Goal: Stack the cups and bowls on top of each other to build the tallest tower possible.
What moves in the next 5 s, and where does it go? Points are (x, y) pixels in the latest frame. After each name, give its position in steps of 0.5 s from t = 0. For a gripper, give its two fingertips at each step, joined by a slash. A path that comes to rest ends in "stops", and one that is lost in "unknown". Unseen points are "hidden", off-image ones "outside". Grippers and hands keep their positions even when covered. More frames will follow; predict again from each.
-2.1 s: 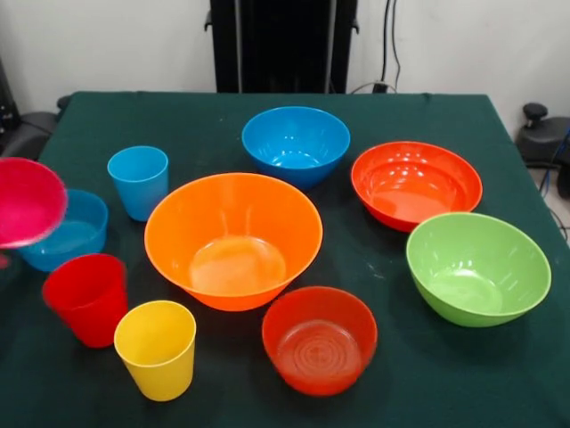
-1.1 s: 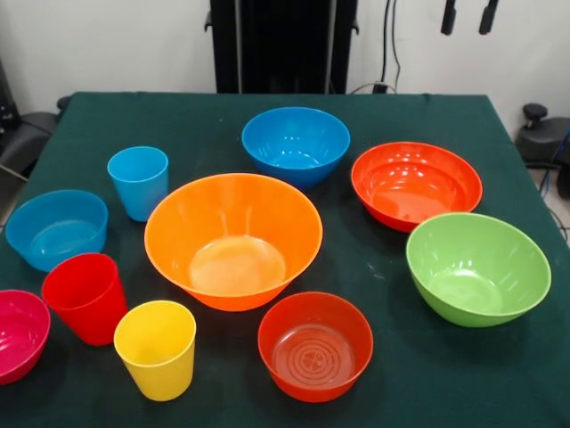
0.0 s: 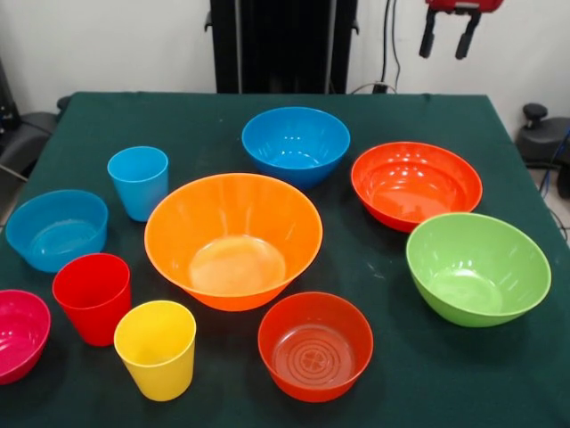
gripper: (459, 61)/(433, 59) (438, 85)/(413, 83) (411, 100)/(387, 98) (388, 103)/(364, 101) (370, 108)/(347, 106) (359, 111)/(337, 109) (347, 111)/(326, 109) (339, 109)/(319, 107) (338, 110)/(318, 108) (343, 112)/(320, 110) (350, 112)/(325, 110)

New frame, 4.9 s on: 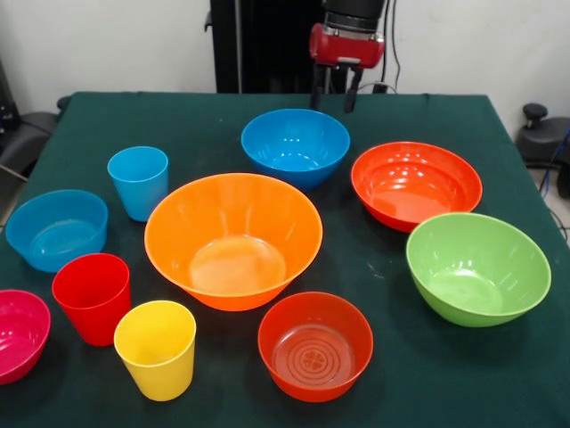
gripper: (348, 112)/(324, 110) (354, 112)/(329, 111) (356, 113)/(332, 112) (357, 116)/(334, 115) (348, 119)/(326, 118) (349, 119)/(326, 118) (358, 106)/(332, 105) (368, 100)/(340, 100) (365, 102)/(337, 101) (353, 111)/(325, 109) (340, 118)/(313, 116)

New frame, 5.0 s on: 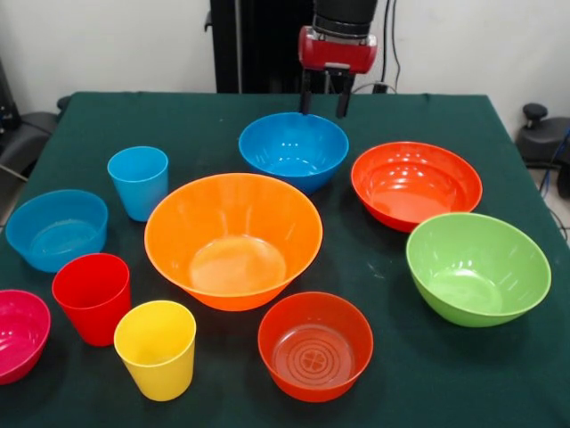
glossy blue bowl: (293, 152) (293, 152) (300, 149) (301, 149) (286, 153) (281, 152) stops
gripper: (340, 118)/(313, 116) (336, 124)/(310, 122) (339, 128)/(314, 126) (336, 132)/(311, 130) (331, 132)/(305, 129) (334, 131)/(307, 128) (337, 131)/(308, 128) (342, 143)/(313, 142) (356, 148)/(327, 148) (369, 153)/(339, 154) (375, 154)/(347, 155)

